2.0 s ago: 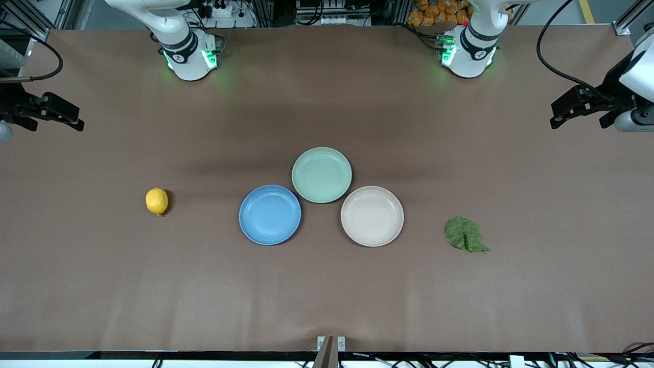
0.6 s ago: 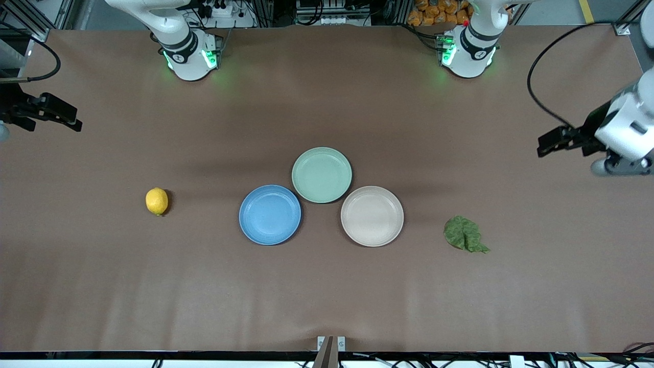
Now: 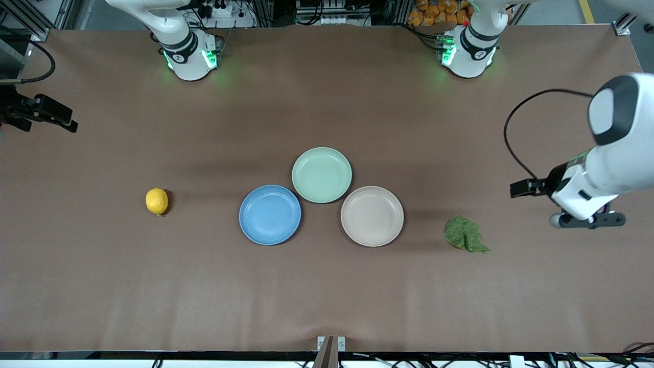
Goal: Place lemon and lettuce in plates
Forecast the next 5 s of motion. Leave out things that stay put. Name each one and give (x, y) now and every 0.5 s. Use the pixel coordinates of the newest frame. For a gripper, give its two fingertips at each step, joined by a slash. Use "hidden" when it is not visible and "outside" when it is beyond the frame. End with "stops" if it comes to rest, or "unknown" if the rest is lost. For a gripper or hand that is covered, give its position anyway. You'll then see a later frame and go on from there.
green lettuce leaf: (465, 234) (465, 234) (465, 234) (465, 234) (465, 234) (465, 234) (465, 234) (465, 235) (466, 237) (463, 243) (453, 241)
robot's left gripper: (512, 196)/(547, 195) (497, 212)/(530, 209) (477, 229)/(506, 224) (459, 240)/(486, 233) (451, 240)/(478, 233) (451, 241)/(477, 235) (448, 243)/(473, 237) (455, 242)/(470, 239) (463, 242)/(464, 242) (465, 250)/(466, 250) (460, 253)/(461, 252)
robot's right gripper: (33, 128)/(75, 128) (42, 136)/(83, 136) (56, 155)/(93, 157) (69, 168)/(103, 172) (78, 173)/(110, 177) (93, 185)/(122, 189) (107, 193)/(135, 197) (115, 196)/(142, 200) (124, 197)/(150, 201) (133, 197)/(158, 201) (138, 197)/(162, 201)

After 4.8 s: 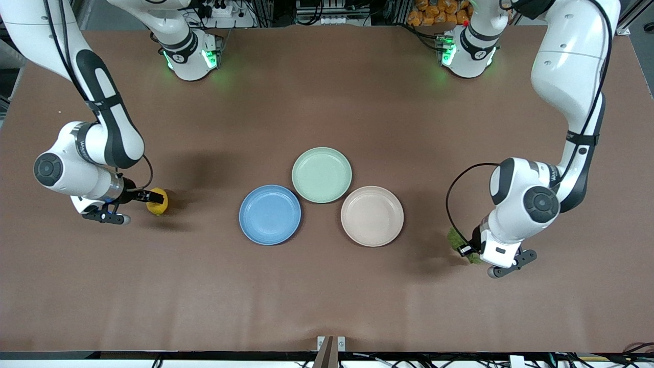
yellow lemon: (156, 201) (158, 201) (159, 201) (159, 201) (157, 201) (173, 207) (204, 215) (231, 217) (252, 217) (261, 213) (266, 213)
green lettuce leaf: (464, 245) (438, 236) (411, 226) (381, 212) (371, 205) (366, 211) (365, 217) stops
robot's left gripper: (465, 253)/(466, 252) (451, 252)/(452, 251) (425, 241)/(426, 240) (384, 220)/(384, 220) (373, 213)/(374, 212) (367, 216)/(380, 208) (376, 225)/(397, 211) (379, 227)/(400, 212) (380, 227)/(400, 212) (387, 229)/(410, 217) (394, 230)/(420, 220)
robot's right gripper: (137, 197)/(161, 201) (142, 199)/(166, 203) (149, 201)/(173, 204) (154, 202)/(170, 204) (154, 201)/(170, 203) (160, 209)/(177, 211) (197, 215)/(215, 216) (229, 221)/(246, 224) (246, 217)/(263, 220) (256, 213)/(273, 215) (259, 214)/(276, 216)

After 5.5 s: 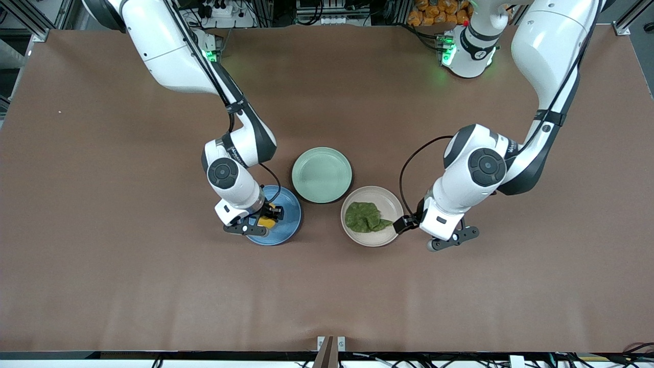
robot's left gripper: (399, 232)/(426, 223) (419, 232)/(447, 225) (447, 218)/(478, 215) (466, 187)/(496, 185) (481, 171)/(515, 168) (490, 170)/(526, 167) (503, 160)/(542, 156) (523, 139)/(566, 139) (534, 128)/(579, 128) (536, 128)/(581, 128) (541, 130)/(585, 129)
robot's right gripper: (260, 218)/(277, 219) (253, 218)/(279, 221) (225, 213)/(254, 218) (185, 213)/(214, 219) (145, 209)/(174, 215) (136, 209)/(165, 216) (122, 210)/(152, 217) (104, 204)/(133, 213) (99, 189)/(126, 198) (103, 184)/(131, 193) (72, 172)/(103, 180)

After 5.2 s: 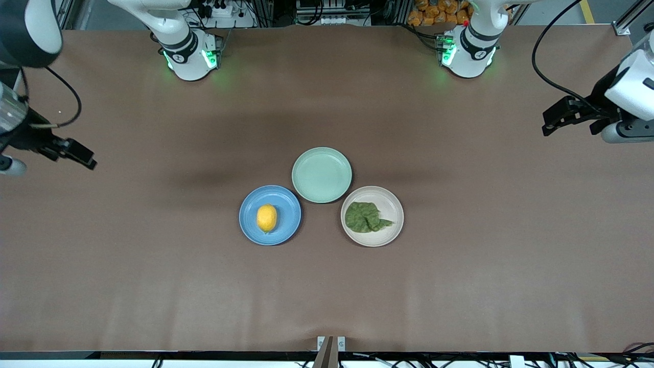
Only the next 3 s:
robot's right gripper: (59, 159)/(93, 166) (26, 134)/(66, 142) (23, 117)/(65, 126) (41, 112)/(81, 119) (46, 106)/(85, 112) (48, 105)/(87, 111) (49, 110)/(89, 116)

